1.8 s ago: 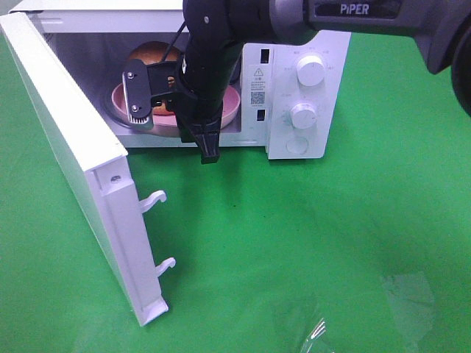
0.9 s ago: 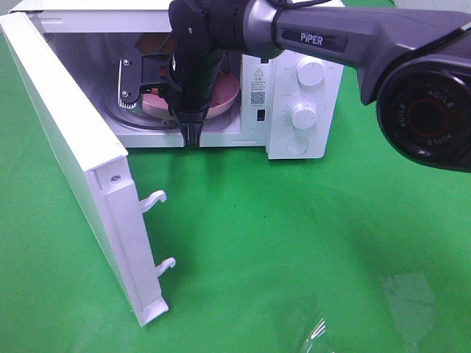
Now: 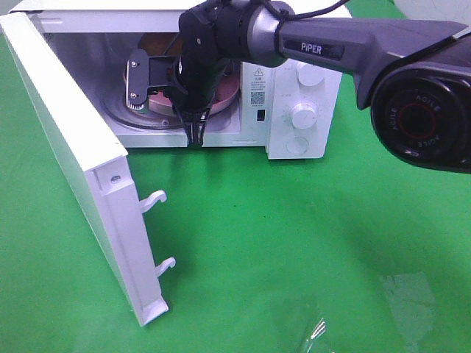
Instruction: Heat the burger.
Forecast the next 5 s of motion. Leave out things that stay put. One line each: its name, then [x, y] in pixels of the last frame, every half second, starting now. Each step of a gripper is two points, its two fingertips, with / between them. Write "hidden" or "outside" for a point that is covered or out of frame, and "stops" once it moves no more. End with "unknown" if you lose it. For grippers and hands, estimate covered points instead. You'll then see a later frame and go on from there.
pink plate: [181, 88] [167, 91] [164, 92] [161, 93] [164, 94] stops
burger: [166, 60] [153, 65] [150, 67] [148, 68] [151, 70] stops
right gripper: [187, 103]/[188, 113] [179, 108]/[180, 118] [175, 109]/[176, 120] [171, 111]/[172, 121] [168, 104]/[169, 126] [164, 94]/[164, 128] [164, 88]/[164, 128] [171, 90]/[172, 133] [184, 94]/[186, 140] [207, 99]/[209, 142] [247, 104]/[246, 145]

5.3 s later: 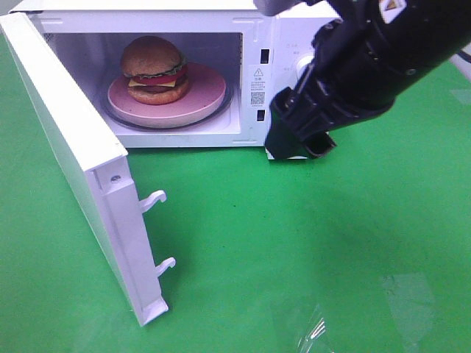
right gripper: [280, 104]/[275, 149] [416, 193]/[377, 240] [470, 239]/[456, 278] outside outside outside outside outside outside outside outside

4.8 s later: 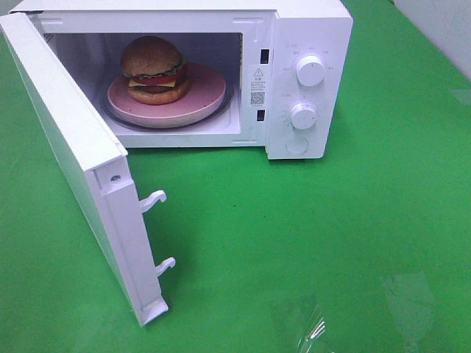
white microwave door: [84, 160] [84, 160] [84, 160] [84, 160] [84, 160] [84, 160] [115, 141] [143, 108] [149, 92] stops
left gripper: outside outside outside outside outside outside [81, 124]/[88, 149] [133, 109]/[143, 134] [185, 95]/[204, 117] [225, 91]/[249, 111] [245, 93]/[269, 112]

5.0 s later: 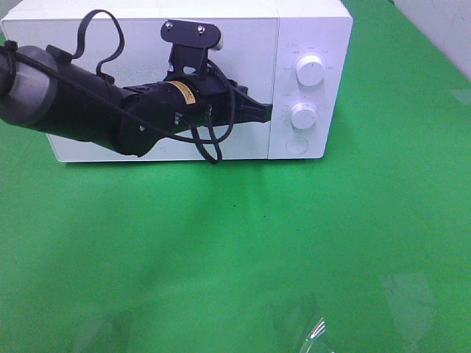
left gripper: [246, 93]/[270, 112] [268, 116]/[286, 137] [215, 136]/[251, 156] [125, 155]/[192, 171] [77, 165]/[160, 179] outside outside outside outside outside outside

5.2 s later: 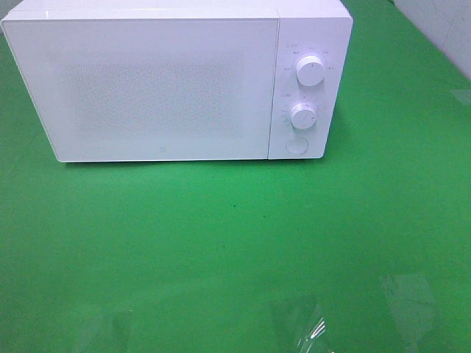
right gripper: outside outside outside outside [458, 69]/[470, 77] [431, 76]/[470, 85] [361, 114]/[449, 121] [335, 122]/[438, 132] [308, 130]/[427, 142] [290, 132]/[417, 146] [285, 124]/[406, 139]

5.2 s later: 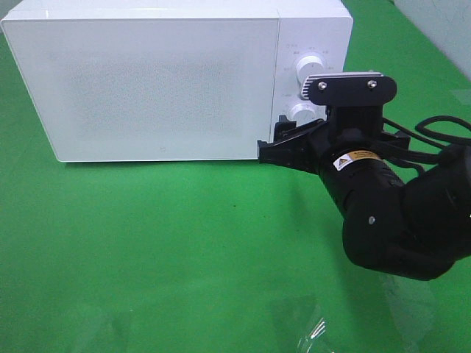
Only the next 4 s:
right gripper: [283, 121]/[401, 136] [274, 116]/[362, 124] [275, 114]/[348, 118] [282, 115]/[329, 117] [288, 115]/[319, 117] [293, 110]/[314, 122] [297, 107]/[311, 126] [299, 106]/[307, 128] [301, 105]/[303, 129]

